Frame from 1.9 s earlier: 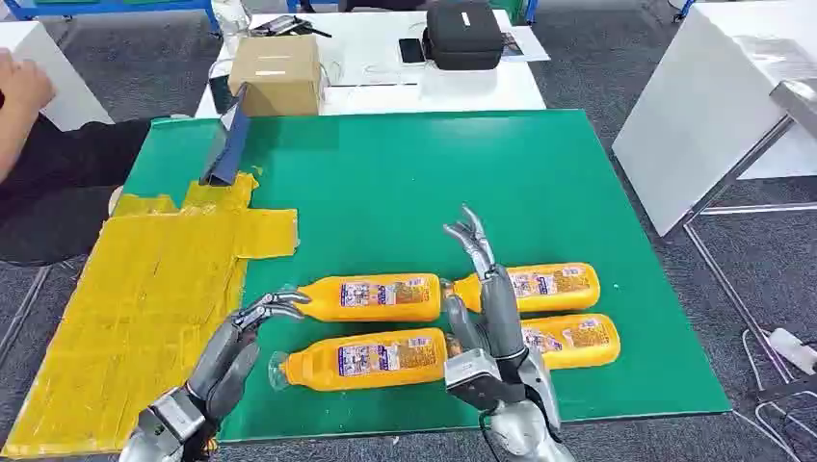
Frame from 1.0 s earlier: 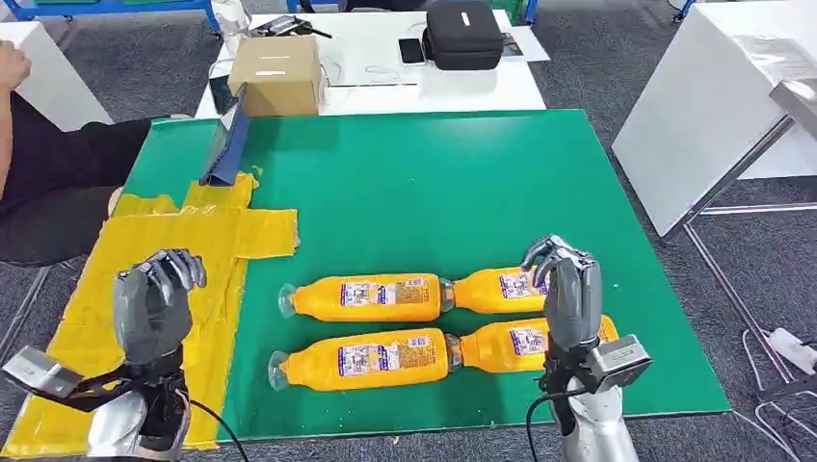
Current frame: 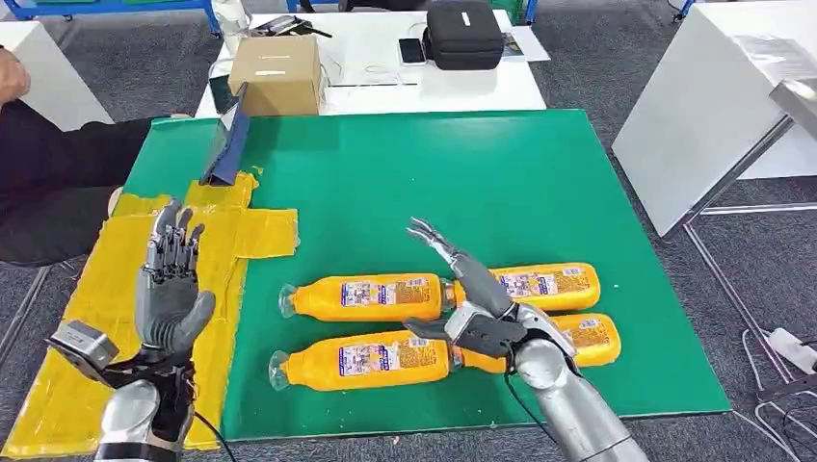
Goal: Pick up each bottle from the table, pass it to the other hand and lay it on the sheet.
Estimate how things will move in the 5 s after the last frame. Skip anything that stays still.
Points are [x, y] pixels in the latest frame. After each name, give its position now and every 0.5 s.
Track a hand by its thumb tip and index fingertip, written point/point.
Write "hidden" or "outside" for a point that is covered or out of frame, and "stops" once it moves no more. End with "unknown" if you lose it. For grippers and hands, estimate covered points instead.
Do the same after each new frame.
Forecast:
orange detergent bottle: [364, 360] [364, 360] [364, 360] [364, 360] [365, 359] [367, 359] [375, 358] [392, 357] [410, 356] [407, 359] [398, 364]
orange detergent bottle: [539, 345] [539, 345] [539, 345] [539, 345] [540, 345] [541, 345] [548, 344] [565, 343] [583, 342] stops
left robot hand: [209, 295]/[175, 202] [236, 290]/[187, 200] [236, 289]/[188, 200] [218, 301]/[168, 216] [207, 308]/[155, 223] [195, 315]/[141, 229] [188, 317]/[133, 231] [188, 310]/[133, 226] [189, 304]/[134, 221] [192, 298]/[139, 216] [195, 292]/[144, 212]
right robot hand: [406, 323]/[407, 230] [375, 362]/[352, 277] [370, 381]/[335, 308] [383, 388]/[346, 310] [397, 394]/[354, 323] [412, 400]/[362, 336] [421, 402]/[374, 341] [424, 397]/[394, 336] [427, 393]/[413, 332] [432, 387]/[417, 330] [438, 380]/[416, 329]
person's left hand: [4, 54]/[19, 69] [19, 72]/[42, 85] [23, 80]/[50, 94] [35, 83]/[72, 99] [34, 79]/[75, 95] [32, 75]/[78, 92] [37, 74]/[83, 89] [52, 76]/[91, 88] [67, 77]/[99, 87] stops
person's right hand: [8, 56]/[23, 71] [28, 78]/[45, 81] [35, 87]/[54, 93] [61, 105]/[84, 104] [61, 101]/[85, 97] [60, 97]/[86, 90] [62, 97]/[89, 89] [68, 102]/[94, 97] [73, 107]/[100, 106] [72, 102]/[101, 99] [70, 93]/[101, 88]

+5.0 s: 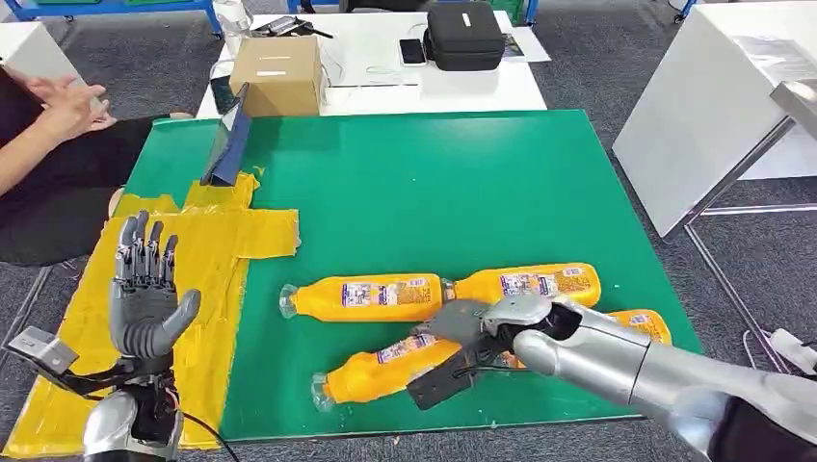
orange detergent bottle: [398, 364] [342, 368] [359, 323] [376, 278] [303, 286] [240, 308] [231, 323] [231, 325] [214, 317] [192, 306] [179, 338]
left robot hand: [195, 292]/[144, 212] [177, 290]/[110, 222] [200, 296]/[141, 224] [222, 302]/[171, 227] [251, 332]/[210, 239] [270, 356]/[241, 258] [269, 359]/[250, 277] [271, 359]/[251, 284] [260, 346]/[231, 277] [212, 338]/[192, 272] [190, 367]/[197, 307]
right robot hand: [438, 380]/[416, 329] [394, 401]/[364, 342] [390, 373]/[383, 308] [385, 346]/[402, 275] [328, 358]/[334, 279] [281, 377]/[275, 294] [274, 387]/[263, 303] [276, 387]/[258, 301] [271, 359]/[283, 280] [379, 303]/[381, 229] [408, 286]/[403, 215]
person's left hand: [70, 78]/[105, 89] [71, 75]/[100, 89] [67, 65]/[101, 71] [62, 54]/[102, 52] [61, 47]/[101, 45] [63, 34]/[102, 34] [65, 19]/[103, 21] [61, 17]/[99, 16] [56, 17]/[92, 12] [49, 18]/[86, 10] [45, 28]/[82, 17]
person's right hand: [70, 93]/[101, 88] [68, 97]/[100, 91] [55, 89]/[90, 80] [42, 81]/[80, 70] [37, 69]/[68, 55] [36, 60]/[61, 47] [38, 57]/[62, 47] [40, 55]/[62, 44] [42, 54]/[60, 40] [37, 58]/[55, 41] [36, 62]/[55, 45]

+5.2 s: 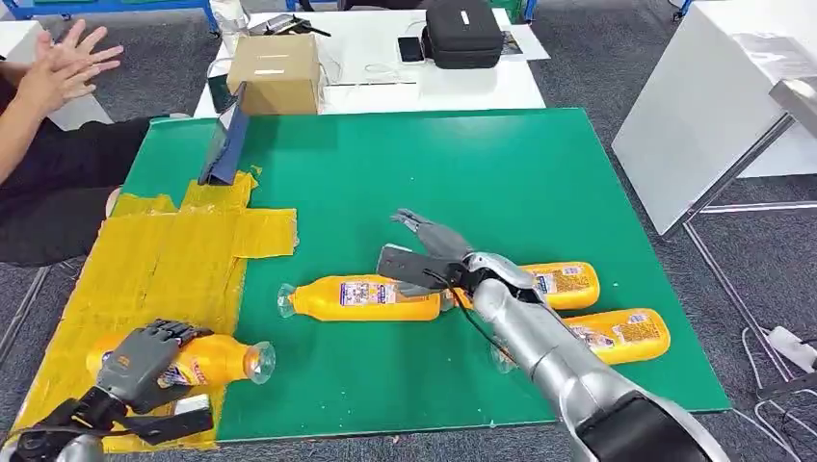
orange detergent bottle: [176, 361] [181, 373] [202, 370] [211, 359] [149, 331] [96, 311] [50, 308] [13, 328] [92, 257] [244, 116] [277, 79]
orange detergent bottle: [365, 297] [365, 297] [365, 309] [370, 317] [396, 247] [366, 222] [244, 285] [188, 326] [185, 334] [182, 337] [187, 341]
orange detergent bottle: [526, 288] [526, 288] [526, 288] [529, 288] [538, 287] stops
left robot hand: [189, 388]/[211, 332] [192, 405]/[226, 329] [255, 384]/[268, 299] [231, 314]/[257, 244] [196, 326]/[221, 238] [202, 343]/[209, 240] [238, 361]/[223, 247] [242, 369]/[224, 251] [238, 371]/[217, 269] [234, 372]/[210, 295] [238, 375]/[212, 301]
right robot hand: [398, 290]/[392, 218] [374, 315]/[359, 246] [384, 339]/[371, 282] [393, 345]/[384, 290] [393, 291]/[419, 241] [357, 277]/[398, 220] [278, 342]/[291, 268] [244, 382]/[243, 302] [240, 388]/[241, 310] stops
person's left hand: [45, 34]/[82, 22] [43, 37]/[82, 26] [57, 46]/[101, 46] [131, 130]/[157, 124] [138, 137]/[155, 125] stops
person's right hand: [37, 63]/[57, 47] [31, 68]/[43, 45] [32, 86]/[59, 64] [112, 211]/[133, 228] [100, 255]/[99, 287] [101, 274]/[87, 317] [89, 272]/[76, 315] outside outside [254, 55]/[276, 52] [256, 47]/[282, 44]

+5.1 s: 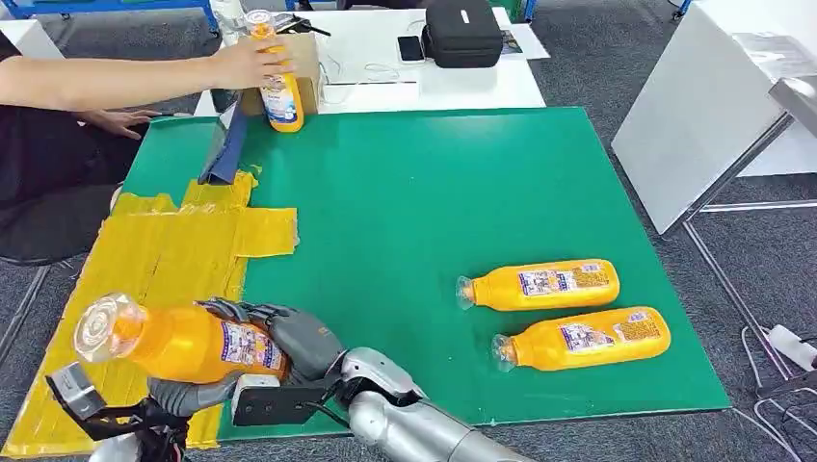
orange detergent bottle: [189, 342] [200, 346] [212, 343] [213, 332] [208, 327] [209, 341] [211, 350] [211, 350] [157, 344] [67, 332] [88, 272]
orange detergent bottle: [587, 341] [587, 341] [587, 341] [587, 341] [587, 341] [587, 341] [587, 341] [587, 341] [587, 341] [587, 341] [572, 335]
left robot hand: [239, 375]/[213, 301] [249, 366]/[227, 305] [241, 366]/[238, 309] [233, 363]/[238, 301] [229, 360]/[221, 302] [216, 380]/[203, 309] [143, 373]/[163, 283] [84, 356]/[134, 260] [74, 348]/[130, 253] [74, 342]/[131, 248] [81, 332]/[139, 242]
right robot hand: [243, 394]/[245, 309] [377, 347]/[375, 271] [452, 320]/[449, 250] [475, 304]/[467, 228] [501, 321]/[492, 239] [539, 345]/[531, 262] [564, 352]/[556, 274] [592, 360]/[581, 291] [609, 373]/[597, 306] [600, 377]/[591, 310] [578, 369]/[571, 306]
person's right hand: [257, 45]/[283, 42] [159, 122]/[174, 130] [124, 159]/[133, 168] [130, 162]/[138, 171] [133, 160]/[141, 168] [133, 154]/[142, 159] [148, 177]/[164, 186] [223, 259]/[234, 289] [210, 305]/[218, 342] [93, 293]/[91, 340] [92, 231]/[90, 273]

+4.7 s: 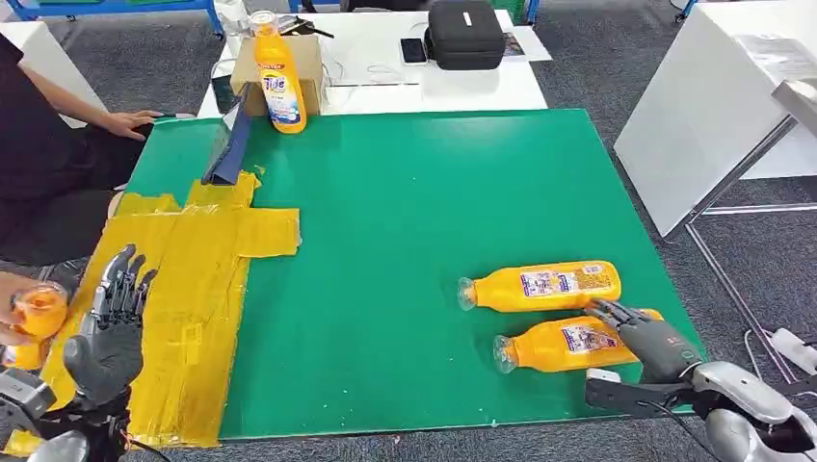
orange detergent bottle: [31, 327] [126, 235] [221, 143] [263, 101] [267, 96] stops
orange detergent bottle: [587, 341] [562, 331] [536, 321] [462, 265] [361, 230] [272, 280] [250, 306] [251, 308] [247, 333] [222, 335] [211, 333]
left robot hand: [74, 339]/[131, 246] [86, 327]/[145, 239] [97, 315]/[158, 232] [163, 317]/[200, 229] [248, 325]/[243, 229] [281, 324]/[248, 219] [272, 329]/[266, 249] [273, 332]/[257, 265] [279, 355]/[263, 296] [264, 363]/[265, 305] [253, 361]/[270, 310]
right robot hand: [592, 375]/[585, 310] [568, 364]/[562, 304] [544, 353]/[540, 297] [462, 308]/[483, 253] [361, 284]/[395, 222] [290, 336]/[303, 267] [273, 361]/[283, 291] [276, 364]/[286, 294] [425, 327]/[434, 262] [555, 316]/[566, 251] [582, 297]/[594, 231]
person's right hand: [41, 283]/[31, 339] [126, 196]/[130, 229] [212, 109]/[230, 118] [197, 61]/[220, 62] [139, 90]/[155, 93] [129, 151]/[138, 156] stops

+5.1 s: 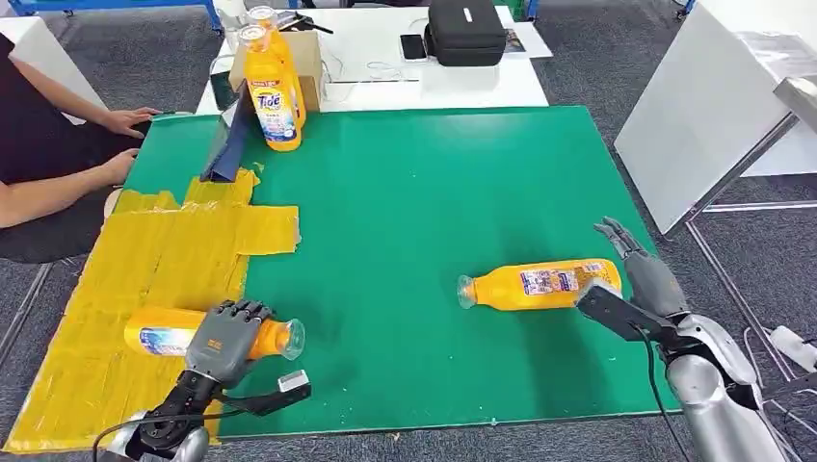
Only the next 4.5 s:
orange detergent bottle: [211, 333] [208, 310] [213, 310] [174, 315] [107, 323] [40, 331] [89, 258] [217, 130] [272, 116] [271, 117]
orange detergent bottle: [544, 285] [544, 285] [544, 285] [545, 284] [547, 283] [548, 282] [530, 283] [499, 283] [513, 300] [503, 287]
left robot hand: [251, 361]/[272, 311] [249, 347]/[266, 288] [259, 359]/[266, 290] [265, 354]/[260, 278] [267, 339]/[251, 256] [270, 323]/[241, 233] [273, 314]/[238, 220] [277, 309]/[239, 213] [287, 292]/[250, 197] [290, 300]/[250, 204]
right robot hand: [583, 292]/[595, 226] [564, 268]/[573, 211] [550, 283]/[557, 231] [547, 293]/[553, 244] [553, 301]/[558, 254] [559, 308]/[562, 263] [552, 320]/[546, 267] [536, 334]/[516, 267] [562, 332]/[548, 278] [545, 324]/[536, 269]
person's right hand: [130, 151]/[139, 154] [133, 152]/[142, 156] [153, 169]/[166, 178] [129, 202]/[143, 215] [75, 246]/[87, 263] [21, 289]/[31, 310] [72, 230]/[85, 250] [192, 102]/[211, 119] [262, 98]/[285, 96] [258, 107]/[282, 103]

